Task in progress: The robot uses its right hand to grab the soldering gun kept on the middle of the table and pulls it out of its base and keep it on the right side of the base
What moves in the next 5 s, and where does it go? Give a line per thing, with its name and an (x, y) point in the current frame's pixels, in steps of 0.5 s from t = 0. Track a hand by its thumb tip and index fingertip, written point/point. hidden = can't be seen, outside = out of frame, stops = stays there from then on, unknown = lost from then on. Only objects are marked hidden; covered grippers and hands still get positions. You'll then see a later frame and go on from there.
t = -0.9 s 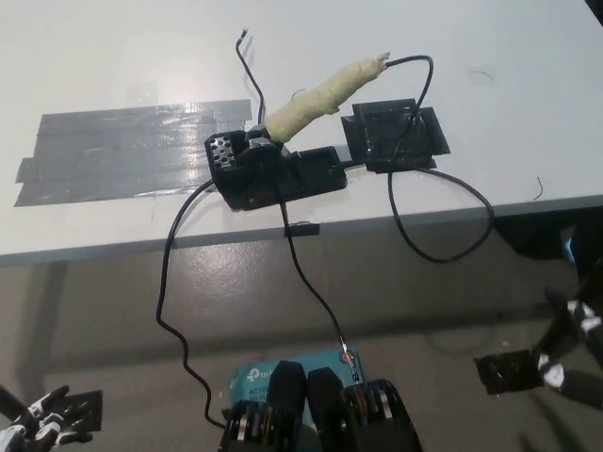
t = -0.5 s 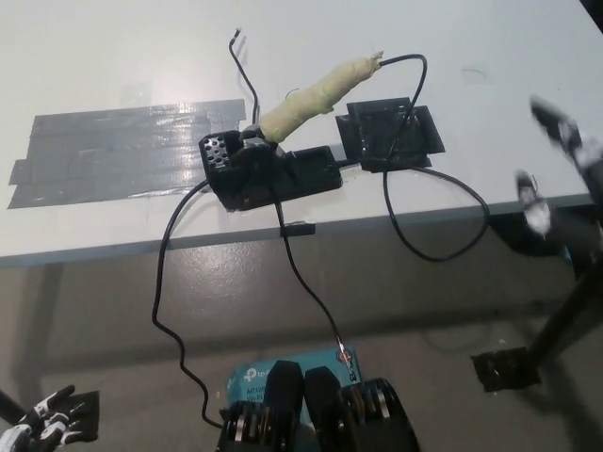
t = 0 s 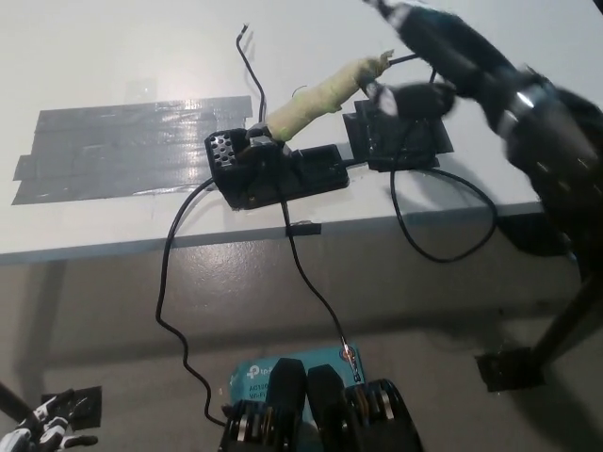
soldering iron with yellow wrapped handle: (318, 100) (318, 100) (318, 100) (319, 101) (321, 102) (321, 104) (328, 106) (329, 108) (342, 104) (372, 85) (409, 57)
left robot hand: (71, 393)/(96, 440) (74, 404)/(103, 448) (49, 394)/(89, 418) (41, 386)/(86, 398) (57, 384)/(101, 390) (72, 385)/(114, 394) (90, 380)/(122, 386) (89, 380)/(122, 386) (82, 382)/(125, 388) (85, 391)/(133, 395) (84, 396)/(136, 399)
right robot hand: (363, 78)/(358, 0) (315, 17)/(306, 0) (318, 82)/(288, 40) (327, 122)/(288, 70) (336, 120)/(302, 77) (341, 118)/(301, 71) (348, 118)/(319, 102) (350, 119)/(322, 104) (364, 117)/(336, 102) (401, 100)/(372, 82) (443, 73)/(416, 53)

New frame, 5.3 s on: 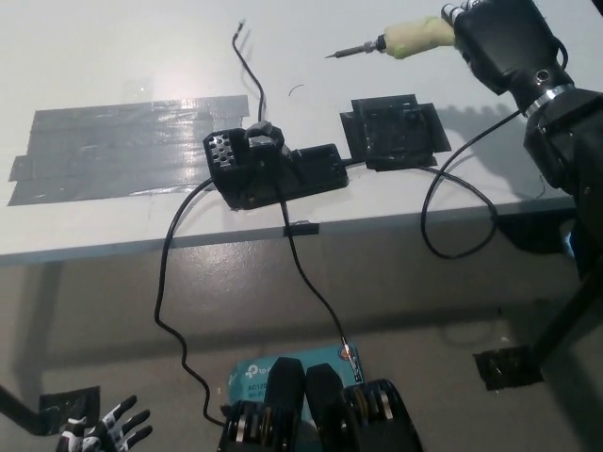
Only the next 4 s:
soldering iron with yellow wrapped handle: (436, 34) (430, 73) (435, 131) (444, 155) stops
left robot hand: (81, 397)/(135, 398) (107, 401)/(152, 400) (122, 402)/(167, 400) (123, 402)/(169, 399) (116, 401)/(163, 397) (108, 400)/(156, 395) (97, 408)/(159, 406) (92, 413)/(150, 409) (85, 408)/(114, 405)
right robot hand: (473, 51)/(448, 28) (457, 92)/(438, 69) (453, 150)/(441, 114) (453, 176)/(447, 122) (445, 177)/(438, 103) (448, 123)/(464, 37) outside outside (584, 355)/(599, 384)

